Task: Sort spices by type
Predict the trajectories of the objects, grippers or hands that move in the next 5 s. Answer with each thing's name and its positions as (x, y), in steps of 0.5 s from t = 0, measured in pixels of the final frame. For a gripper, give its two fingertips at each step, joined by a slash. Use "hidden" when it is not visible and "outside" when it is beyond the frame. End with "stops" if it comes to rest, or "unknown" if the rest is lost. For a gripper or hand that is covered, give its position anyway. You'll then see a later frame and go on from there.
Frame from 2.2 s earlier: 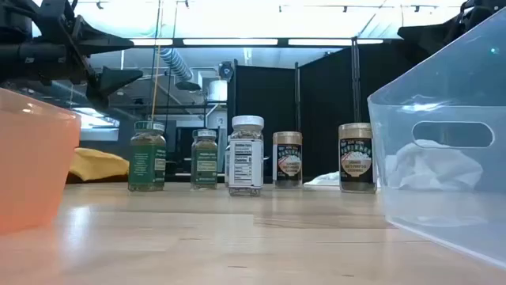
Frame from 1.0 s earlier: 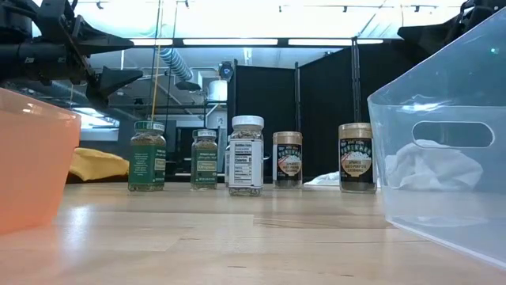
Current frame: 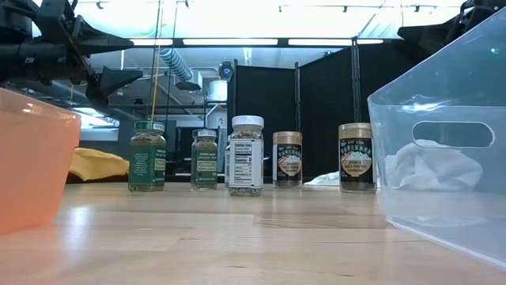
robot's left gripper: (141, 72)/(132, 44) (141, 66)/(131, 37) (138, 50)/(129, 18) (123, 33)/outside (120, 41)/(112, 8) (117, 31)/outside (118, 25)/outside (121, 26)/outside (126, 33)/outside (127, 36)/(119, 3) (128, 39)/(120, 6)
robot's right gripper: (397, 27)/(390, 39) (397, 27)/(390, 39) (397, 27)/(390, 39) outside/(405, 4) outside outside outside (343, 60)/(345, 86) (345, 118)/(347, 128) (339, 104)/(341, 118) (340, 104)/(334, 110)

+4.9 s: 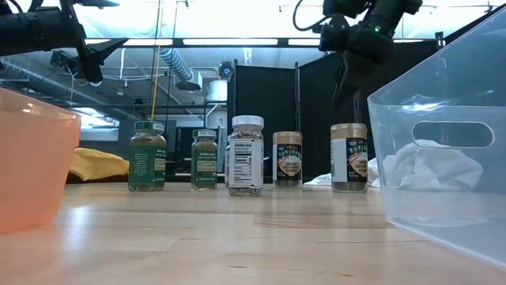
tan-lidded seasoning jar with black label: (349, 158) (349, 158) (351, 158) (359, 139) (381, 73) hidden hidden hidden hidden hidden hidden
robot's left gripper: (128, 39)/(120, 5) (130, 42)/(123, 9) (131, 43)/(124, 11) (132, 47)/(126, 15) (132, 48)/(126, 16) (133, 53)/(129, 21) (133, 54)/(129, 23) (132, 55)/(129, 24) (132, 56)/(129, 24) (133, 57)/(130, 26) (134, 60)/(132, 29)
robot's right gripper: (340, 99)/(334, 107) (344, 129)/(336, 132) (351, 151)/(346, 151) (344, 132)/(340, 132) (424, 29)/(417, 50) outside outside outside outside outside (391, 32)/(404, 46)

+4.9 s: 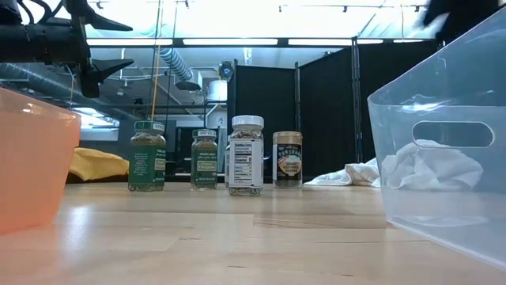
tan-lidded seasoning jar with black label: (288, 160) (288, 160) (288, 160) (288, 160) (288, 160) (292, 146) (308, 96) (323, 48) hidden hidden hidden
robot's right gripper: (415, 23)/(427, 41) (295, 46)/(309, 58) (268, 94)/(284, 100) (270, 125)/(288, 128) (271, 140)/(288, 142) (279, 152)/(293, 152) (275, 122)/(290, 126) (323, 16)/(335, 36) outside outside outside

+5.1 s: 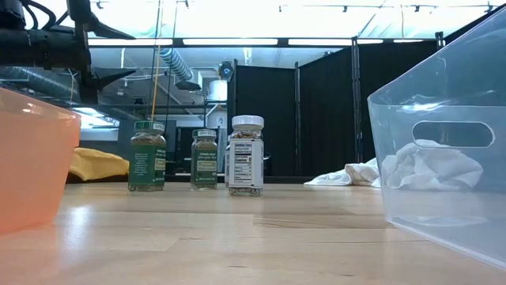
green-labeled spice jar: (147, 157) (147, 157) (147, 157) (147, 157) (147, 157) (147, 157) (147, 157) (147, 157) (147, 157) (145, 147) (149, 101)
robot's left gripper: (135, 70)/(135, 39) (134, 71)/(134, 41) (133, 73)/(134, 43) (133, 72)/(134, 43) (138, 65)/(135, 33) (152, 57)/(153, 31) (167, 94)/(165, 76) (155, 122)/(146, 116) (159, 137)/(147, 134) (159, 136)/(153, 134) (171, 93)/(166, 83)

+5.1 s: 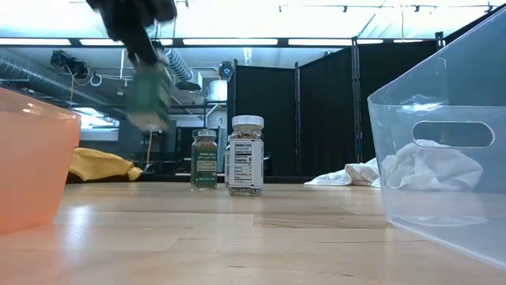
green-labeled spice jar: (150, 92) (86, 28) hidden hidden hidden hidden hidden hidden hidden hidden hidden
robot's left gripper: (164, 74)/(156, 61) (126, 9)/outside outside outside outside outside (26, 52)/outside (168, 5)/outside (210, 71)/(214, 66) (213, 109)/(218, 105) (208, 131)/(214, 131)
robot's right gripper: outside outside outside/(431, 4) (406, 3)/(417, 13) (403, 1)/(413, 10) outside/(411, 8) outside/(408, 6) stops

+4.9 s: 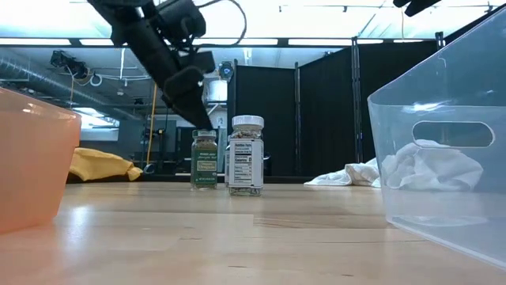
green-labeled spice jar: (204, 160) (204, 159) (203, 159) (203, 159) (202, 159) (201, 160) (201, 160) (200, 160) (202, 160) (205, 159) (212, 154)
robot's left gripper: (207, 129)/(212, 128) (211, 134)/(218, 134) (211, 140)/(216, 141) (218, 131)/(222, 131) (214, 127)/(217, 126) (218, 94)/(221, 89) (212, 110)/(213, 105) (209, 139)/(212, 142) (202, 165)/(207, 169) (202, 166)/(207, 167) (216, 148)/(224, 146)

